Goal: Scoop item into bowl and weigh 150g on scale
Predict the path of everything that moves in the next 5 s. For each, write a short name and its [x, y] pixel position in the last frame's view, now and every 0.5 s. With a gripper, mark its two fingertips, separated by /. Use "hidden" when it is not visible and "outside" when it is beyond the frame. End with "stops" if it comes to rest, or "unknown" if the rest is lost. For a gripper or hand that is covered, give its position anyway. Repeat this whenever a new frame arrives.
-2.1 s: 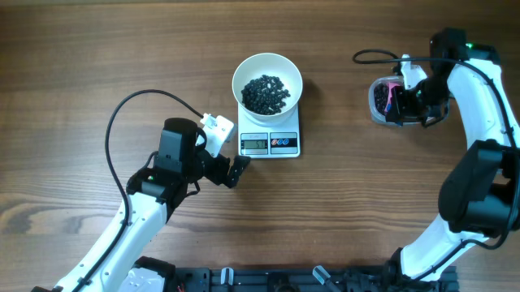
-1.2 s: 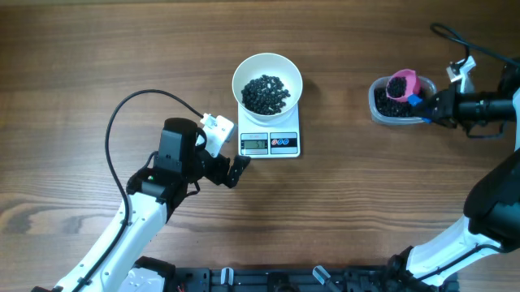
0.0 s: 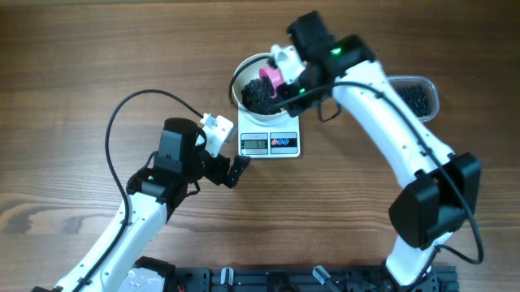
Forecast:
pink scoop with blue handle: [274, 82] hidden [413, 52] [406, 71] [400, 89] [400, 97] [413, 97] [404, 88] [359, 79] [292, 70] hidden
robot's right gripper: [286, 105]/[288, 103] [282, 102]/[285, 100] [415, 84]/[419, 84] [414, 118]/[417, 118] [391, 126]/[394, 125] [398, 116]/[400, 116] [416, 115]/[417, 116] [411, 110]/[413, 111] [373, 103]/[374, 104] [308, 92]/[310, 92] [291, 95]/[293, 93]

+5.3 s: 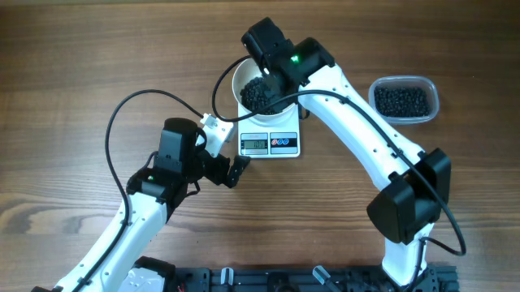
pink scoop with blue handle: hidden [362, 35] [435, 83] [418, 96] [399, 99] [394, 101] [412, 99] [399, 86] [329, 68] [283, 77] hidden
robot's right gripper: [288, 88]/[291, 87] [374, 66]/[377, 66] [429, 110]/[433, 111] [416, 125]/[420, 125] [396, 129]/[399, 129] [385, 131]/[387, 131] [408, 122]/[411, 123] [399, 114]/[400, 115] [339, 97]/[340, 97] [291, 106]/[294, 104] [293, 96]/[296, 94]

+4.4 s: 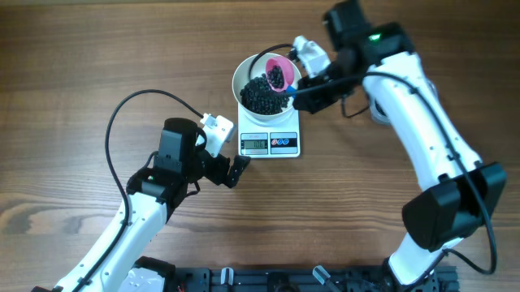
pink scoop with blue handle: [283, 77] hidden hidden [404, 95] [397, 96] [409, 94] [408, 98] [394, 100] [396, 100] [397, 97] [380, 88]
robot's right gripper: [296, 105]/[298, 104] [293, 96]/[296, 94] [339, 84]/[342, 82] [412, 115]/[415, 115] [394, 122]/[398, 122] [405, 124]/[408, 124] [410, 127]/[413, 127] [389, 131]/[392, 131] [387, 130]/[390, 130] [406, 123]/[407, 124] [382, 117]/[383, 117]

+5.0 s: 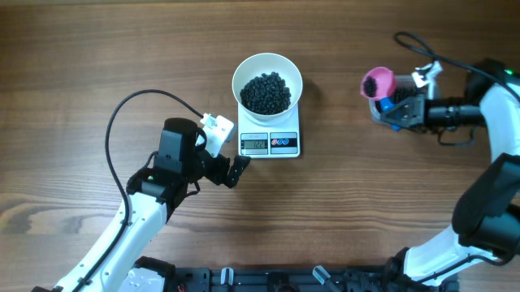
pink scoop with blue handle: [380, 88] [300, 74] [281, 65] hidden [439, 62] [410, 97] [396, 100] [385, 100] [385, 92] [386, 84] hidden
robot's right gripper: [382, 117]/[383, 117] [308, 96]/[310, 96] [290, 100]/[293, 97] [305, 90]/[307, 88] [433, 96]/[437, 96] [408, 127]/[411, 128] [392, 130]/[395, 130] [379, 135]/[382, 135] [398, 126]/[400, 127] [383, 116]/[384, 116] [314, 106]/[316, 106]

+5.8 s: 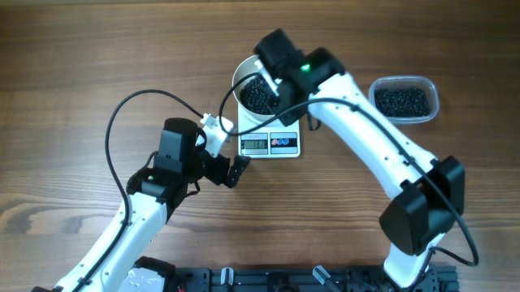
pink scoop with blue handle: hidden hidden [397, 28] [405, 64] [427, 73] [424, 89] [422, 99] [420, 99] [397, 100] [389, 101] [396, 99]
robot's right gripper: [293, 105]/[295, 103] [309, 79]/[312, 77] [389, 64]/[392, 64] [398, 104]/[401, 104] [425, 107]/[428, 107] [427, 128]/[431, 128] [429, 133]/[432, 133] [428, 129]/[431, 129] [401, 133]/[404, 133] [386, 135]/[389, 134] [398, 128]/[401, 128]

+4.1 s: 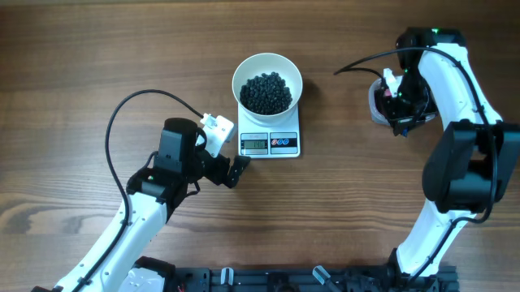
pink scoop with blue handle: [391, 101] [389, 101] [399, 99] [399, 86] [347, 71] [299, 69] [282, 71] [277, 70] [275, 66] [275, 62] [274, 62]
robot's right gripper: [397, 134]/[400, 133] [385, 135]/[388, 134] [402, 126]/[405, 127] [402, 124]/[404, 124] [349, 97]/[351, 97] [303, 106]/[306, 105] [298, 101]/[301, 99] [295, 100]/[298, 98] [297, 95]/[300, 93] [297, 91]/[299, 89] [296, 91]/[298, 89]

